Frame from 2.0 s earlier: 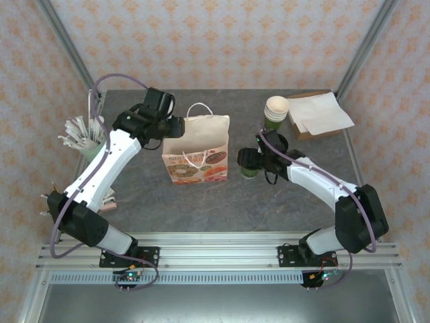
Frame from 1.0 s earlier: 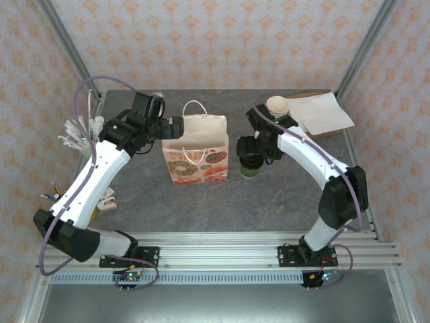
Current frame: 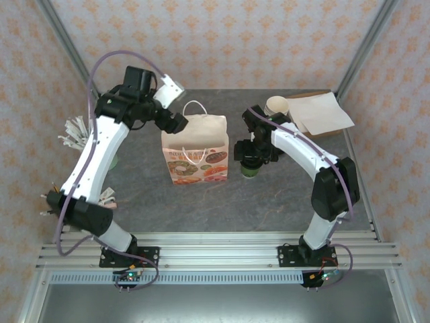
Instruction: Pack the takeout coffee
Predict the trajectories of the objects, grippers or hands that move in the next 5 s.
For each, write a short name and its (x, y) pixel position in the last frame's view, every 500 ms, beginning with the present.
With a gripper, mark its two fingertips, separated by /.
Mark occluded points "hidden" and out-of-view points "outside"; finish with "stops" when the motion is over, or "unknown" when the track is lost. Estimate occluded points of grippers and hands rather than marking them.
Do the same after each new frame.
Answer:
printed paper bag with handles: (196, 149) (195, 147) (200, 135) (192, 143) (191, 146) stops
robot's left gripper: (167, 105)/(184, 121) (187, 115)/(189, 119) (180, 118)/(180, 118) (174, 128)/(174, 128) (172, 136)/(172, 136) stops

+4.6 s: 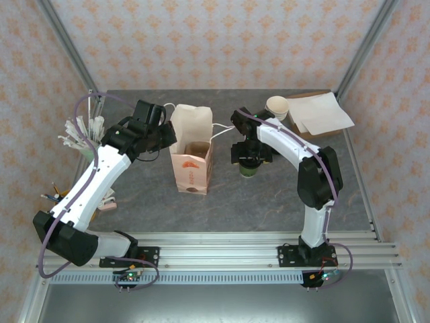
printed paper bag with handles: (191, 148) (193, 148) (193, 148) (194, 148) (194, 148) (194, 148) (196, 148) (200, 150) (205, 152) (209, 153) (214, 154)
green coffee cup with black lid: (249, 165) (249, 165) (249, 165) (249, 165) (249, 165) (249, 165) (249, 161) (253, 139) (257, 117) (251, 109) (230, 121)
robot's left gripper: (171, 136)/(171, 136) (172, 136)/(172, 136) (172, 136)/(172, 136) (172, 136)/(172, 136) (172, 136)/(172, 136) (172, 136)/(172, 136) (173, 135)/(173, 135) (177, 137)/(177, 137) (184, 144)/(187, 141) (157, 139)/(178, 131) (186, 141)/(188, 140)
robot's right gripper: (239, 163)/(262, 162) (239, 163)/(262, 162) (239, 162)/(263, 162) (239, 162)/(261, 162) (239, 163)/(262, 163) (239, 164)/(262, 164) (240, 163)/(261, 163) (242, 154)/(263, 154) (259, 112)/(284, 116) (237, 109)/(262, 113) (209, 116)/(233, 121)

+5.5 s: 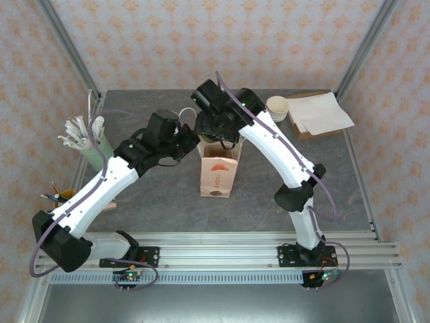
printed paper bag with handles: (218, 155) (219, 157) (221, 159) (226, 163) stops
robot's left gripper: (198, 139)/(198, 139) (163, 138)/(182, 126) (178, 96)/(198, 102) (206, 112)/(212, 126) (212, 118)/(214, 122) (213, 117)/(213, 117) stops
robot's right gripper: (203, 130)/(227, 134) (207, 147)/(230, 149) (214, 159)/(236, 157) (217, 163)/(239, 160) (218, 166)/(240, 163) (220, 172)/(242, 169) (221, 181)/(242, 178) (224, 183)/(245, 182) (222, 183)/(243, 181) stops

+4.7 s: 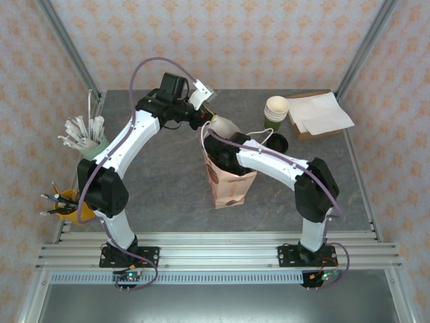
printed paper bag with handles: (228, 164) (226, 164) (226, 164) (226, 164) (227, 165) (228, 165) (229, 163) (230, 160) (230, 157) (229, 155) (225, 152)
green coffee cup with black lid: hidden hidden hidden hidden hidden hidden (227, 163) (231, 155) (231, 157) (227, 150) hidden
robot's right gripper: (222, 184)/(242, 182) (220, 185)/(240, 183) (217, 185)/(236, 182) (216, 184)/(235, 180) (215, 181)/(235, 178) (220, 179)/(240, 178) (217, 161)/(237, 162) (217, 143)/(238, 146) (220, 151)/(241, 152) (215, 142)/(235, 142) (208, 136)/(228, 135)

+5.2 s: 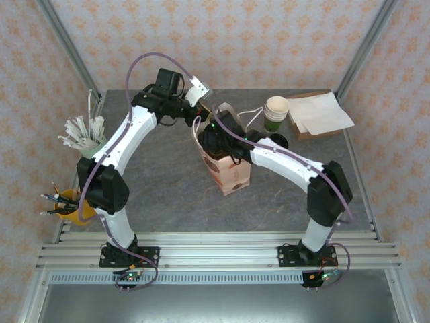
printed paper bag with handles: (224, 151) (222, 149) (220, 147) (220, 142) stops
robot's left gripper: (210, 114)/(210, 114) (210, 109)/(210, 109) (210, 112)/(210, 112) (207, 114)/(207, 114) (207, 115)/(207, 115) (210, 116)/(210, 116) (210, 111)/(210, 111) (208, 111)/(208, 111) (205, 114)/(205, 114) (194, 106)/(206, 113) (199, 98)/(210, 106)

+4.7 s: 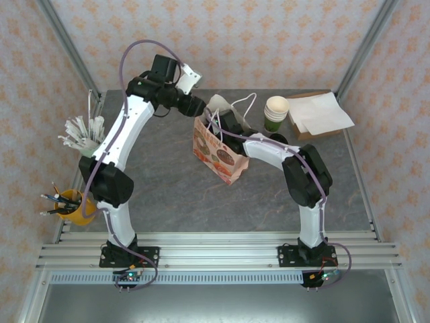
printed paper bag with handles: (221, 141) (221, 141) (221, 140) (222, 139) (224, 140) (226, 140) (227, 143) (227, 148) stops
robot's left gripper: (192, 100)/(203, 108) (201, 98)/(212, 106) (200, 95)/(212, 102) (201, 94)/(212, 102) (207, 106)/(207, 106) (208, 115)/(208, 115) (205, 131)/(205, 131) (198, 139)/(198, 139) stops
robot's right gripper: (202, 142)/(218, 135) (203, 142)/(218, 135) (202, 140)/(217, 133) (202, 140)/(217, 133) (202, 141)/(217, 134) (205, 141)/(220, 136) (207, 149)/(222, 142) (201, 159)/(214, 147) (200, 158)/(213, 146) (201, 159)/(212, 145) (201, 160)/(215, 142)

